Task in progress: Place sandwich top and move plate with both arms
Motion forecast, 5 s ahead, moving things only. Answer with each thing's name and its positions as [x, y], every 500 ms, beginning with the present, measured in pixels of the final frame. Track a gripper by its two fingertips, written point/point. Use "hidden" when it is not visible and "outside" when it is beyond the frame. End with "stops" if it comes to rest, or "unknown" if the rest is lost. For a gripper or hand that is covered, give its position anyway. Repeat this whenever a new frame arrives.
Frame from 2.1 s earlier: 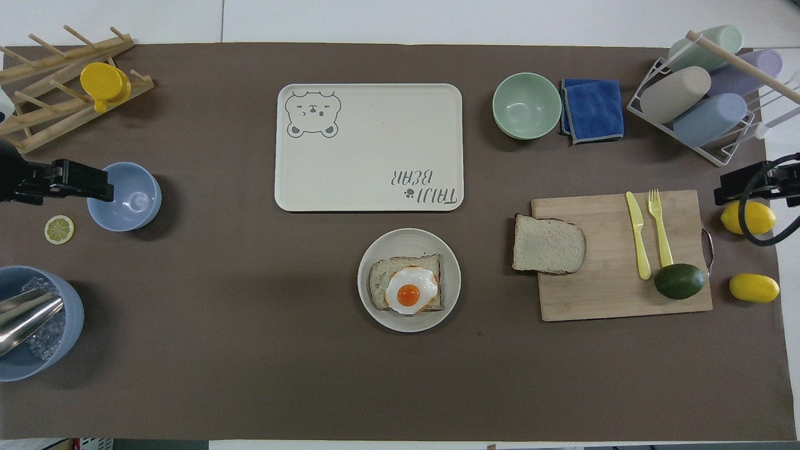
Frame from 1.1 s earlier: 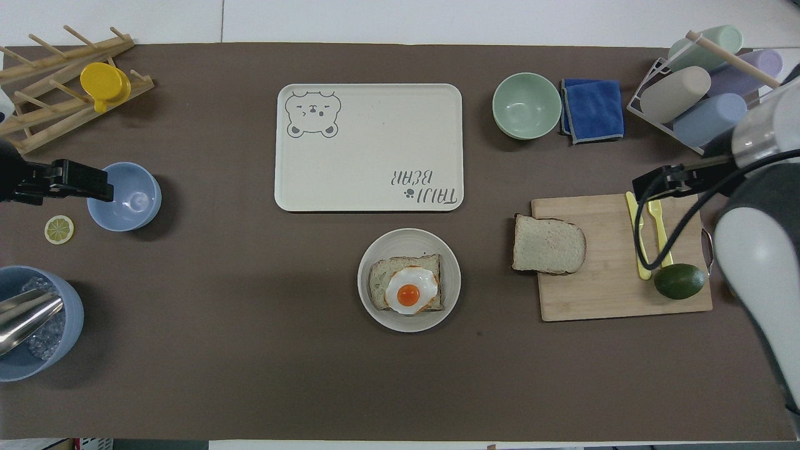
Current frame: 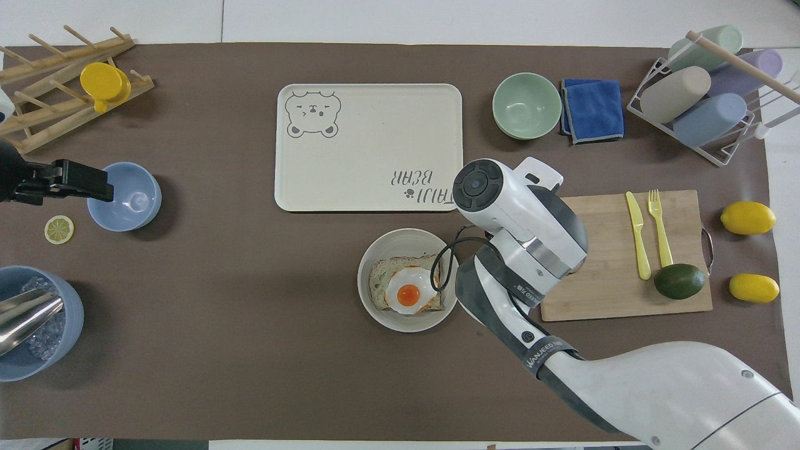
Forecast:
plain bread slice: hidden hidden hidden [550, 246] [453, 252] [416, 280] stops
robot's left gripper: [105, 192]/[38, 196] [105, 192]/[38, 196] [105, 192]/[38, 196] [105, 192]/[39, 196] [98, 190]/[31, 196] [98, 190]/[31, 195] [101, 187]/[34, 195] [154, 202]/[90, 209] [278, 263]/[225, 266] [352, 292]/[309, 296] [368, 291]/[332, 297]
robot's right gripper: [559, 226]/[514, 233] [555, 229]/[510, 235] [560, 235]/[517, 240] [533, 245]/[522, 246] [454, 250]/[450, 251] [399, 282]/[396, 282] [398, 283]/[375, 285] [511, 202]/[456, 196] [690, 189]/[625, 182] [740, 203]/[675, 200] [755, 209]/[690, 210]

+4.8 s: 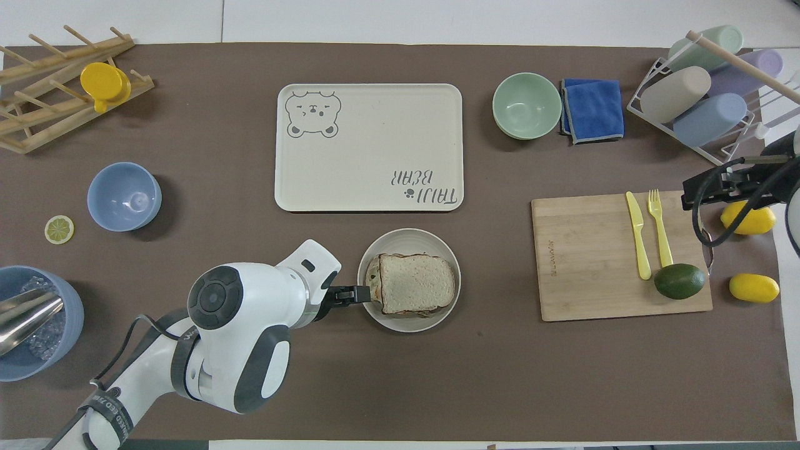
plain bread slice: [416, 284] [416, 284] [416, 284] [417, 286] [412, 275] [379, 216] [356, 165] [350, 133] [352, 123] [360, 136] [360, 136]
round white plate: [409, 280] [409, 280] [409, 280] [409, 282] [402, 272] [368, 215] [345, 166] [339, 135] [342, 125] [349, 138] [349, 139]
bread slice with fried egg: [406, 284] [406, 284] [406, 284] [407, 286] [399, 277] [364, 219] [340, 170] [334, 138] [337, 128] [345, 141] [345, 141]
robot's left gripper: [365, 293]/[325, 297] [368, 290]/[338, 296] [371, 294]/[351, 299] [365, 297]/[363, 297] [365, 297]/[363, 297] [337, 247]/[335, 248] [285, 168]/[283, 169] [289, 132]/[287, 132] [295, 140]/[294, 141] [303, 149]/[299, 150] [260, 124]/[222, 136]
robot's right gripper: [755, 202]/[689, 204] [772, 212]/[707, 211] [782, 209]/[716, 211] [782, 209]/[716, 210] [781, 209]/[715, 210] [781, 209]/[715, 210] [782, 209]/[716, 210] [790, 210]/[724, 210] stops

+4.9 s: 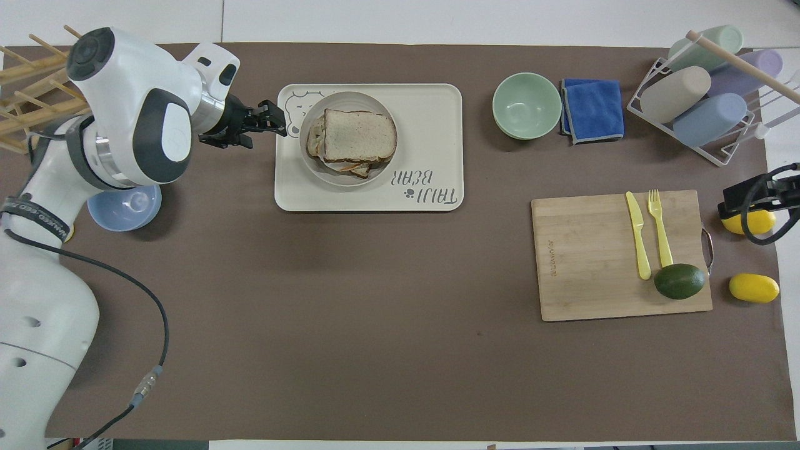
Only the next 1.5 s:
robot's left gripper: [280, 128]/[250, 140] [161, 127]/[105, 142] [89, 192]/[20, 202] [106, 210]/[38, 216]

